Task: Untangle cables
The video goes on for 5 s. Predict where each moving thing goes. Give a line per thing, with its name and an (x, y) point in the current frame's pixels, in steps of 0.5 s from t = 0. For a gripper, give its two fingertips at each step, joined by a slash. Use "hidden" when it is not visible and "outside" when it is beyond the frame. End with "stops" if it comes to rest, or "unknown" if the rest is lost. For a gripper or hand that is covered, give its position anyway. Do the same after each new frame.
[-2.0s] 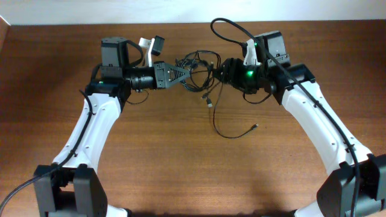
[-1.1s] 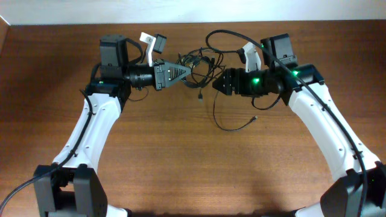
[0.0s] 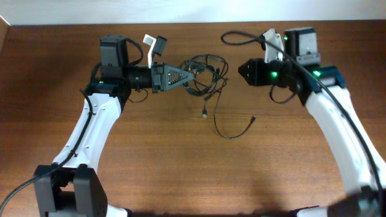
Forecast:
long thin black cable: (213, 90) (215, 95) (218, 98) (251, 97) (284, 97) (261, 108) (251, 118) (248, 128) (215, 128) (190, 131) (203, 135)
thick black cable: (204, 76) (205, 79) (207, 80) (248, 79) (288, 79) (270, 83) (261, 94) (257, 109) (220, 108) (191, 111) (206, 117)
thin black cable with silver plugs: (206, 81) (208, 85) (211, 87) (249, 85) (288, 84) (270, 91) (260, 103) (256, 117) (217, 115) (187, 117) (204, 122)
robot's left gripper: (192, 76)/(192, 76) (192, 76)/(192, 76) (195, 79)/(195, 79) (186, 84)/(187, 84) (150, 85)/(150, 85) (180, 89)/(194, 87) (187, 98)/(205, 91) (185, 98)/(202, 91) (141, 98)/(160, 82) (124, 106)/(141, 87) (157, 105)/(173, 97)
robot's right gripper: (239, 71)/(250, 70) (217, 70)/(239, 60) (228, 52)/(228, 52) (257, 53)/(257, 53) (269, 56)/(269, 56) (257, 58)/(257, 58) (230, 65)/(230, 65) (259, 91)/(259, 91) (212, 87)/(212, 87) (209, 96)/(215, 97) (226, 91)/(249, 96)

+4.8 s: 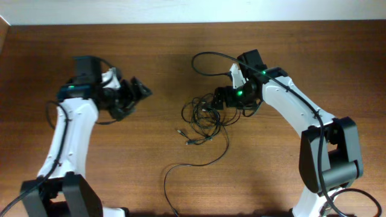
long thin black cable: (202, 136) (205, 134) (202, 133) (200, 131) (199, 130) (203, 125) (196, 121) (198, 132) (198, 134) (195, 136) (187, 122)
thick black cable: (205, 118) (208, 117) (203, 115) (199, 112) (196, 110) (200, 108) (193, 105) (199, 117) (201, 119) (196, 122) (190, 104)
thin black cable with silver plugs: (203, 122) (204, 122) (201, 120) (198, 118) (196, 118) (203, 115) (200, 113) (206, 126) (207, 128) (205, 129) (193, 112)
robot's left gripper: (135, 107)/(151, 92) (173, 107)/(191, 106) (190, 107)/(190, 107) (183, 108)/(183, 108) (180, 107)/(180, 107) (178, 109)/(178, 109) (167, 106)/(167, 106) (181, 105)/(181, 105) (184, 106)/(184, 106) (181, 105)/(187, 106) (174, 102)/(174, 102)
robot's right gripper: (213, 105)/(237, 106) (233, 86)/(255, 93) (224, 107)/(242, 114) (204, 117)/(214, 121) (196, 113)/(206, 117) (215, 110)/(215, 110) (246, 119)/(251, 122) (215, 99)/(227, 101) (205, 114)/(213, 114) (202, 116)/(202, 116) (207, 121)/(207, 121)

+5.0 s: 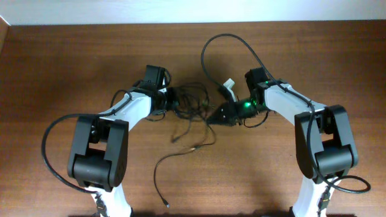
long thin black cable: (187, 122) (187, 121) (195, 128) (200, 133) (199, 130) (184, 113) (182, 93) (188, 91) (200, 76) (212, 62) (123, 79)
thick black cable: (190, 104) (188, 102) (197, 112) (203, 117) (203, 113) (186, 93) (185, 74) (192, 75) (199, 68) (207, 62) (119, 77)
thin black cable with silver plugs: (193, 112) (191, 108) (201, 118) (207, 123) (205, 118) (189, 99) (187, 81) (195, 82) (214, 76) (234, 70) (145, 86)
robot's left gripper: (174, 102)/(174, 102) (171, 101)/(172, 101) (190, 101)/(192, 101) (191, 93)/(191, 94) (187, 105)/(191, 106) (169, 67)/(169, 67) (168, 61)/(168, 61) (176, 61)/(176, 61) (151, 64)/(151, 64) (145, 62)/(145, 62) (104, 52)/(104, 52)
robot's right gripper: (207, 121)/(207, 121) (209, 121)/(218, 124) (210, 110)/(222, 112) (228, 105)/(233, 106) (233, 96)/(245, 99) (213, 105)/(224, 108) (191, 86)/(207, 90) (202, 84)/(206, 85) (236, 76)/(236, 76) (247, 69)/(247, 69) (311, 21)/(311, 21)

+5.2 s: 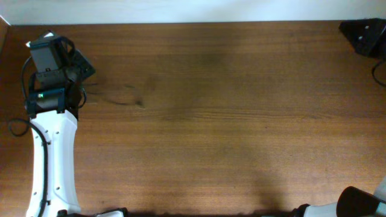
long thin black cable: (84, 87) (164, 57) (154, 77) (164, 76) (164, 78) (166, 79) (182, 80) (193, 69) (198, 75) (204, 83) (209, 89)
thick black cable: (81, 84) (166, 61) (155, 77) (162, 75) (162, 75) (163, 77) (177, 88) (213, 91) (219, 101) (218, 110) (219, 116)
thin black cable with silver plugs: (106, 93) (183, 74) (154, 107) (170, 104) (166, 105) (168, 106) (178, 109) (191, 94) (190, 102) (194, 112) (198, 119)
robot's left gripper: (75, 62)/(75, 62) (139, 38)/(139, 38) (142, 36)/(142, 36) (142, 35)/(142, 35) (142, 35)/(142, 35) (145, 38)/(145, 38) (158, 42)/(160, 45) (157, 48)/(172, 46) (168, 60)/(191, 53) (197, 79)/(209, 87) (197, 82)/(204, 91)
robot's right gripper: (340, 26)/(341, 26) (291, 41)/(308, 45) (214, 70)/(234, 65) (175, 54)/(197, 36) (170, 37)/(191, 19) (161, 26)/(181, 6) (172, 2)/(172, 2) outside outside (201, 4)/(201, 4) (215, 1)/(215, 1)

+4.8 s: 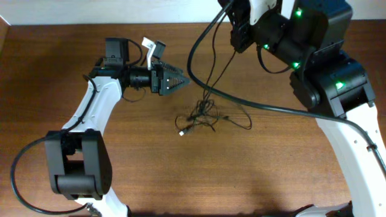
long thin black cable: (209, 87) (208, 93) (275, 55) (353, 84) (361, 89) (372, 105) (369, 110) stops
thick black cable: (218, 115) (219, 118) (213, 113) (220, 119) (221, 122) (221, 124) (221, 124) (221, 124) (221, 124) (219, 112) (216, 96)
thin black cable with silver plugs: (198, 118) (197, 123) (202, 123) (206, 130) (209, 133) (210, 134) (210, 134) (210, 134) (210, 134) (209, 127) (206, 119)
robot's left gripper: (183, 73)/(189, 82) (208, 93)/(224, 106) (162, 92)/(187, 96) (136, 94)/(159, 87) (157, 89)/(175, 84) (157, 89)/(175, 84) (160, 90)/(177, 85) (151, 95)/(171, 87) (132, 97)/(152, 85) (132, 100)/(152, 87) (148, 92)/(165, 86)
robot's right gripper: outside outside outside outside outside outside (360, 82)/(381, 105) (242, 87)/(260, 101) (227, 84)/(236, 102) (227, 86)/(229, 90) (214, 49)/(214, 49)

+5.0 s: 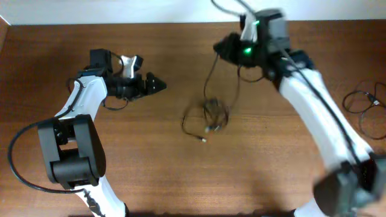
thick black cable: (216, 96) (198, 87) (192, 96) (265, 54) (309, 42) (254, 33) (258, 16) (315, 40) (320, 48) stops
thin black cable with silver plugs: (206, 119) (196, 108) (191, 127) (238, 103) (276, 85) stops
robot's left gripper: (148, 92)/(165, 86) (168, 77)/(172, 78) (198, 95)/(211, 98) (189, 100)/(210, 107) (173, 100)/(197, 107) (173, 100)/(197, 106) (173, 101)/(197, 107) (172, 102)/(197, 106) (172, 102)/(197, 105) (173, 100)/(198, 104) (169, 98)/(194, 101)
robot's right gripper: (214, 49)/(214, 49) (185, 67)/(185, 66) (182, 56)/(182, 56) outside outside outside outside outside (314, 24)/(338, 35) (299, 63)/(326, 72) (258, 74)/(287, 75)

